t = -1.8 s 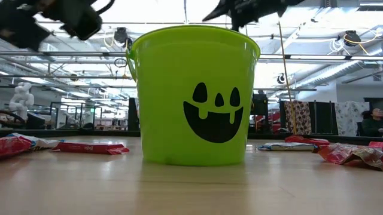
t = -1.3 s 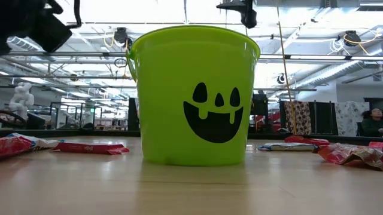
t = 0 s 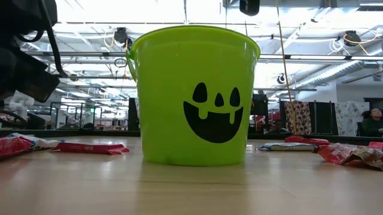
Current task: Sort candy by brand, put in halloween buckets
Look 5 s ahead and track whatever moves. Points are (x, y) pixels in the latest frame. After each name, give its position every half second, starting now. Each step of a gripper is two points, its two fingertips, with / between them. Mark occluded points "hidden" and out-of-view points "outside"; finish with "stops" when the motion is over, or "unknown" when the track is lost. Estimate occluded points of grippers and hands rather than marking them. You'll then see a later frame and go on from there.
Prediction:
red candy packet: hidden (12, 95) hidden hidden hidden hidden (187, 14) hidden hidden hidden hidden
robot's left gripper: outside outside outside outside outside outside outside (193, 56)/(193, 56) (188, 69)/(194, 62) (166, 32)/(172, 23) (138, 35)/(144, 25)
robot's right gripper: outside outside outside outside outside outside/(219, 5) outside outside/(251, 13) (259, 7)/(260, 23) (287, 45)/(292, 56) (303, 97)/(313, 107)

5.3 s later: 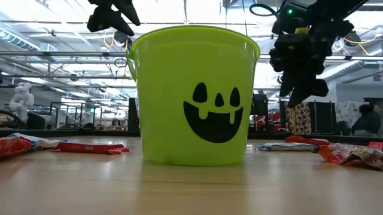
red candy bar: (306, 141) (306, 141) (306, 141) (304, 134) (280, 50) (267, 5) hidden hidden (202, 24) hidden hidden
robot's left gripper: (134, 34)/(139, 24) (133, 36)/(139, 26) (133, 36)/(139, 27) (132, 36)/(138, 27) (130, 38)/(136, 29) (132, 37)/(138, 28) (134, 35)/(140, 26) (133, 36)/(140, 26) (126, 35)/(132, 24) (79, 40)/(89, 30) (22, 79)/(40, 74)
robot's right gripper: (282, 97)/(289, 107) (296, 124)/(300, 128) (298, 137)/(302, 140) (297, 135)/(297, 135) (278, 77)/(278, 77) outside outside outside (205, 33)/(205, 34) (202, 38)/(206, 57) outside/(220, 16)

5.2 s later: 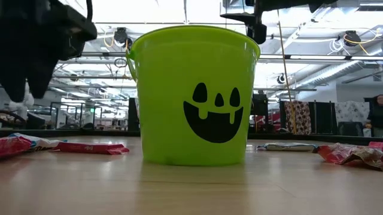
white and blue candy bar: (35, 142) (35, 142) (40, 142) (50, 140) (77, 53) hidden hidden hidden hidden hidden hidden
robot's left gripper: (19, 102)/(39, 98) (24, 132)/(44, 127) (18, 139)/(26, 136) (32, 144)/(37, 143) (71, 75)/(71, 74) outside outside outside outside outside outside
robot's right gripper: outside/(221, 14) outside/(221, 7) outside/(221, 6) outside/(222, 6) outside/(222, 6) outside/(221, 9) outside/(221, 11) outside/(224, 5) outside/(228, 1) outside/(236, 5) outside/(255, 13)

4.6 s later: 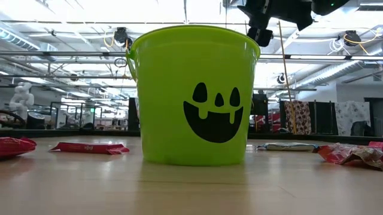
robot's left gripper: outside outside (178, 33)/(190, 18) outside outside (166, 7)/outside (155, 18)/(159, 4) (150, 22)/(153, 9) stops
robot's right gripper: outside/(239, 5) outside/(260, 14) (284, 6)/(282, 26) (315, 30)/(312, 48) (335, 72)/(337, 87) outside outside/(366, 105) outside/(372, 135) outside outside outside

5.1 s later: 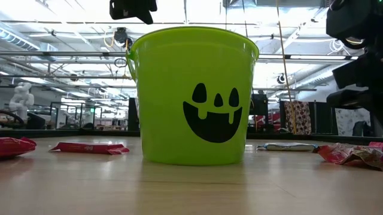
pale candy bar with blue ends: hidden hidden hidden hidden hidden hidden hidden hidden hidden (217, 8) (214, 25)
robot's left gripper: (151, 23)/(154, 11) (150, 23)/(154, 11) (152, 22)/(156, 9) outside outside outside outside outside outside outside outside
robot's right gripper: outside outside outside outside outside outside outside outside outside (216, 0)/(216, 0) (214, 11)/(213, 15)

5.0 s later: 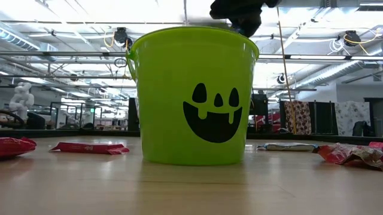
robot's right gripper: (214, 11)/(213, 15) outside (285, 2)/(285, 14) (285, 6)/(285, 17) (285, 5)/(285, 17) (284, 5)/(284, 17) (284, 5)/(284, 16) outside/(271, 12) outside/(257, 9) outside/(256, 8) outside/(253, 0)

